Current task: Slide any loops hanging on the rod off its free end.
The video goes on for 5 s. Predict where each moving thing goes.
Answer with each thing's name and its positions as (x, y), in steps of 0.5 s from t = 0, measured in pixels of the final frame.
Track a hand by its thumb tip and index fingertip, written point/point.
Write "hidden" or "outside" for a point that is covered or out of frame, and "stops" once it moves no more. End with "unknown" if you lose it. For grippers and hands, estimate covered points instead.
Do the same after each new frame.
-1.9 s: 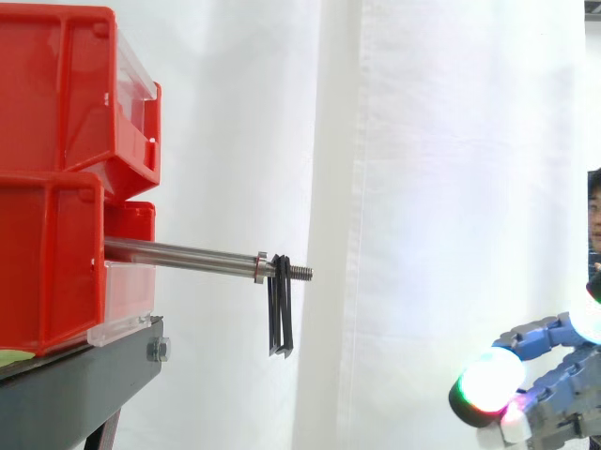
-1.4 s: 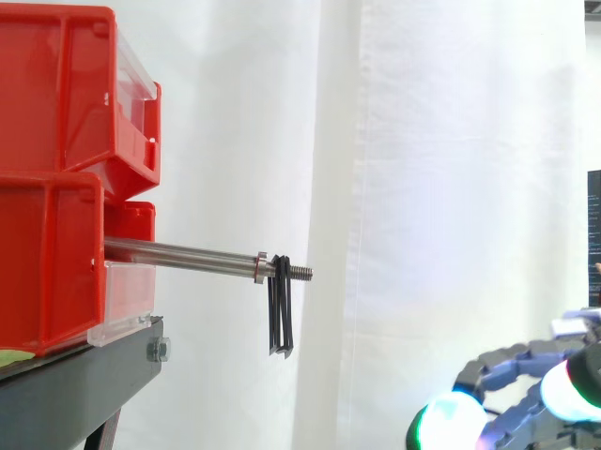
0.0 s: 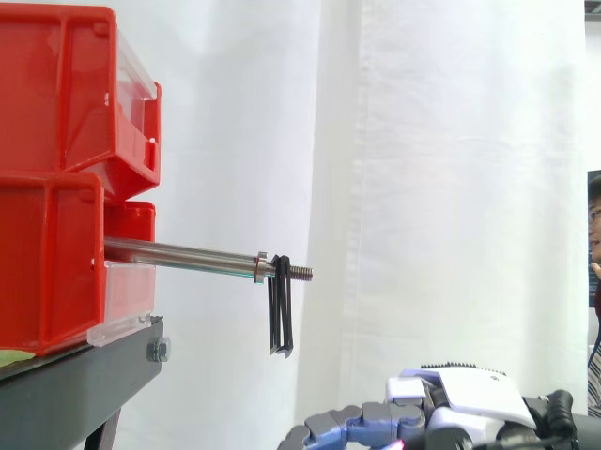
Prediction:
robot hand with glowing fingertips: (383, 448)/(272, 448) (349, 392)/(254, 448) (364, 417)/(258, 428) (358, 402)/(253, 397) (336, 371)/(243, 373) (314, 360)/(226, 370) (298, 337)/(221, 361) (289, 337)/(229, 359) (281, 337)/(237, 356) (291, 327)/(237, 352) (287, 338)/(261, 356)

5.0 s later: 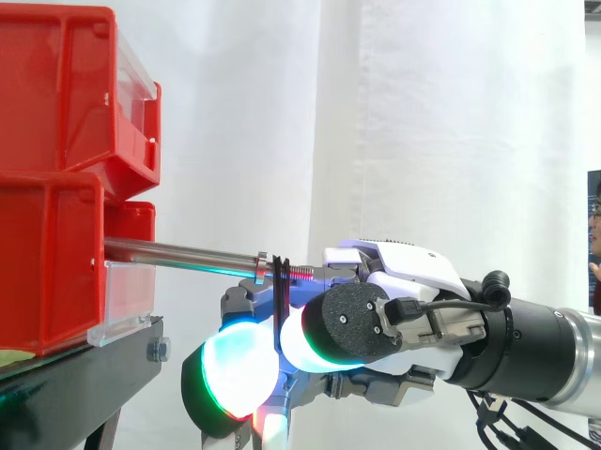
black rubber loop: (278, 303) (278, 293) (296, 276) (326, 254) (356, 233) (388, 215) (422, 199) (420, 185) (417, 176) (416, 178) (410, 185)
black rubber loop: (284, 306) (294, 298) (318, 281) (352, 258) (387, 235) (424, 211) (463, 186) (460, 169) (455, 161) (459, 158) (453, 214)
black rubber loop: (286, 307) (297, 301) (322, 284) (356, 261) (390, 237) (428, 207) (466, 175) (462, 157) (457, 149) (463, 150) (458, 215)
robot hand with glowing fingertips: (287, 338)/(261, 356) (288, 336)/(269, 344) (311, 320)/(294, 324) (348, 294)/(330, 298) (385, 268)/(367, 272) (421, 240)/(404, 246) (456, 211)/(441, 218) (455, 195)/(440, 202) (454, 185)/(437, 194) (456, 182)/(433, 196) (460, 177)/(424, 202)

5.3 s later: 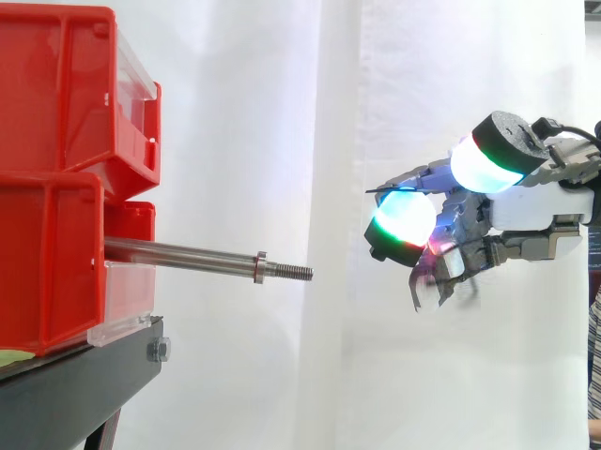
black rubber loop: (405, 190) (405, 188) (413, 174) (419, 169) (446, 157) (484, 163) (477, 172) stops
robot hand with glowing fingertips: (462, 172)/(417, 206) (442, 144)/(420, 203) (439, 173)/(429, 190) (442, 178)/(431, 191) (475, 160)/(462, 172) (515, 163)/(498, 174) (503, 169)/(488, 178) stops

